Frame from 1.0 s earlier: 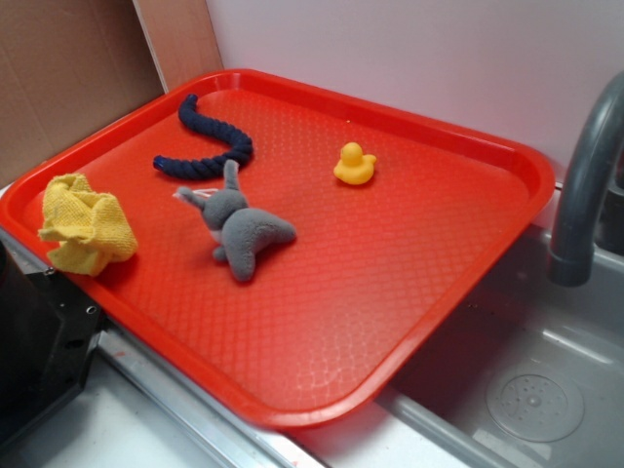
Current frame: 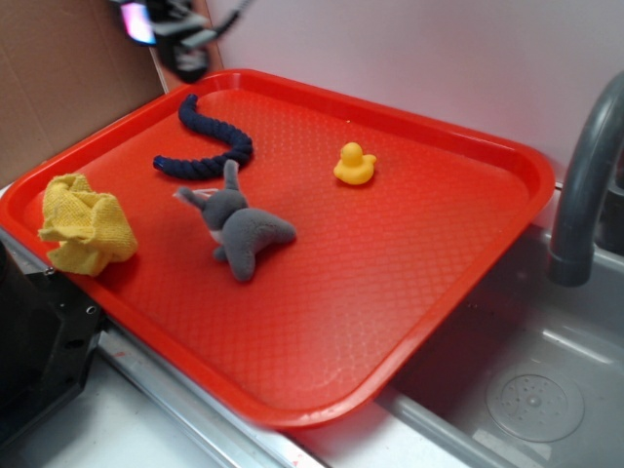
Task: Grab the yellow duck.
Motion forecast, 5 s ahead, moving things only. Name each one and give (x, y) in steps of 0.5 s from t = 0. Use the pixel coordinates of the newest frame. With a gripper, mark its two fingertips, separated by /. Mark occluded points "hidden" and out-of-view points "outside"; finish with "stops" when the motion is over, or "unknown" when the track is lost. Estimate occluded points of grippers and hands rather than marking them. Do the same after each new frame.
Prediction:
yellow rubber duck: (355, 165) (355, 165) (355, 165) (361, 148) (368, 136) (369, 128) (371, 123) (371, 123) (371, 123) hidden hidden
robot's right gripper: (163, 63)/(202, 90) (312, 108)/(337, 144) (352, 152)/(377, 187) (341, 161)/(367, 194) (332, 161)/(350, 182) (318, 167)/(326, 177) (314, 107)/(348, 132) (336, 119)/(380, 143) (351, 134)/(388, 154) (331, 129)/(359, 145) (216, 74)/(246, 83)

